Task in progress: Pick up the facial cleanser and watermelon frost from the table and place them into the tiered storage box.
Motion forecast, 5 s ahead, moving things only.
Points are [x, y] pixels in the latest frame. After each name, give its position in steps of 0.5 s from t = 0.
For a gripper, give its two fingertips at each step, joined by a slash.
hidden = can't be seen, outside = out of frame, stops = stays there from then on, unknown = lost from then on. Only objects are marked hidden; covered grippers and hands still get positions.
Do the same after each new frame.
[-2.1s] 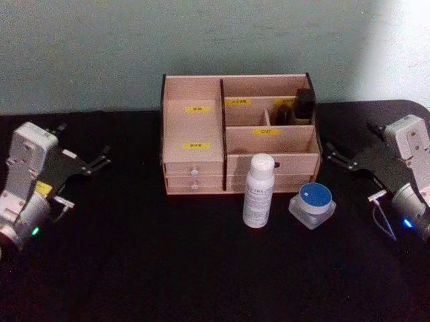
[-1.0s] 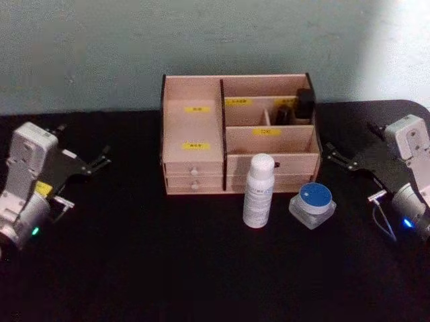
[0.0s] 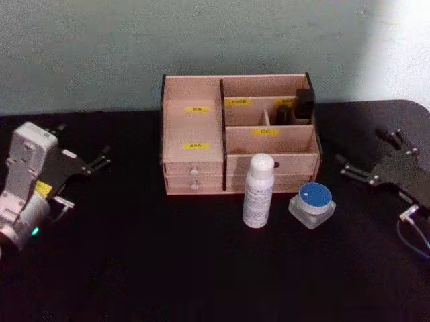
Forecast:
white bottle: [259, 191] [259, 191] [259, 191] [259, 191] [259, 191] [259, 191] [259, 191] [259, 191] [259, 191] [260, 188] [262, 182]
robot's right gripper: [340, 157]/[378, 129] [303, 186]/[333, 151] [279, 205]/[304, 171] [263, 208]/[286, 175] [258, 206]/[281, 175] [251, 200]/[273, 169] [246, 198]/[269, 168] [246, 198]/[268, 168] [249, 192]/[264, 173] [250, 191]/[263, 174] [253, 188]/[266, 169]

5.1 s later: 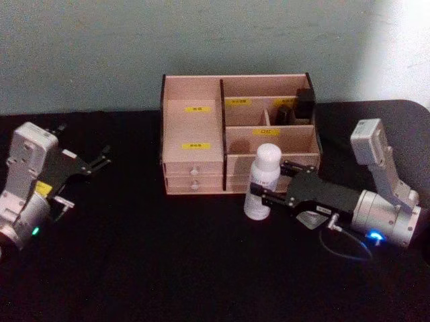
white bottle: [263, 181] [268, 123] [266, 97] [261, 83] [257, 85] [256, 91] [256, 98] [256, 103] [256, 104] stops
robot's right gripper: [254, 183]/[267, 164] [259, 121]/[275, 104] [259, 87]/[278, 72] [251, 84]/[269, 70] [247, 85]/[265, 70] [247, 91]/[264, 77] [246, 99]/[264, 86] [248, 102]/[265, 90] [248, 102]/[265, 90] [243, 106]/[271, 86] [243, 106]/[272, 85]

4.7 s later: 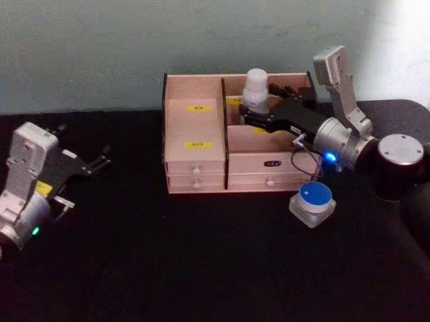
robot's right gripper: [243, 106]/[272, 86] [247, 102]/[276, 81] [276, 108]/[306, 86] [309, 141]/[340, 117] [317, 183]/[346, 159] [313, 196]/[342, 174] [307, 204]/[334, 181] [303, 203]/[330, 181] stops

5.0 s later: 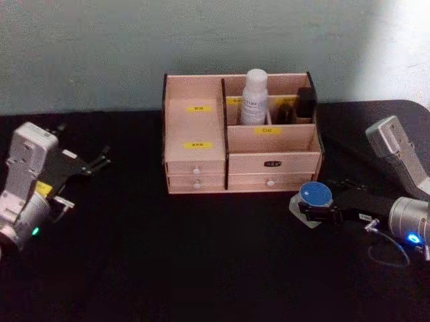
clear jar with blue lid: [312, 204] [312, 204] [313, 204] [313, 203] [311, 203] [297, 198] [271, 175] [248, 149] [228, 135] [211, 121] [206, 121]
robot's right gripper: [302, 205]/[330, 183] [302, 205]/[330, 183] [304, 202]/[326, 185] [305, 201]/[325, 186] [304, 203]/[324, 187] [291, 197]/[309, 179] [266, 174]/[282, 154] [242, 149]/[258, 128] [222, 136]/[238, 115] [205, 121]/[222, 101] [196, 116]/[214, 98]

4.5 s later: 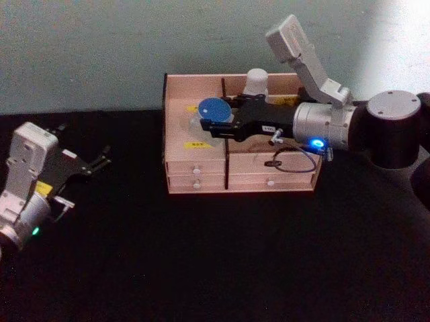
clear jar with blue lid: [211, 121] [206, 121] [201, 120] [198, 121] [195, 125] stops
robot's right gripper: [205, 121]/[222, 101] [196, 116]/[214, 98] [193, 117]/[210, 100] [190, 119]/[207, 102] [187, 122]/[204, 105] [187, 122]/[205, 106] [187, 124]/[206, 106] [185, 126]/[209, 103] [193, 117]/[218, 91] [251, 137]/[272, 111] [332, 117]/[369, 97]

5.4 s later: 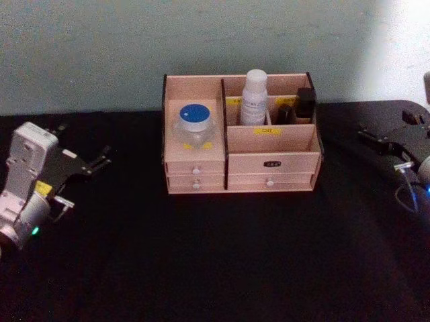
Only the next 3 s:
robot's right gripper: [363, 127]/[406, 115] [353, 149]/[395, 135] stops

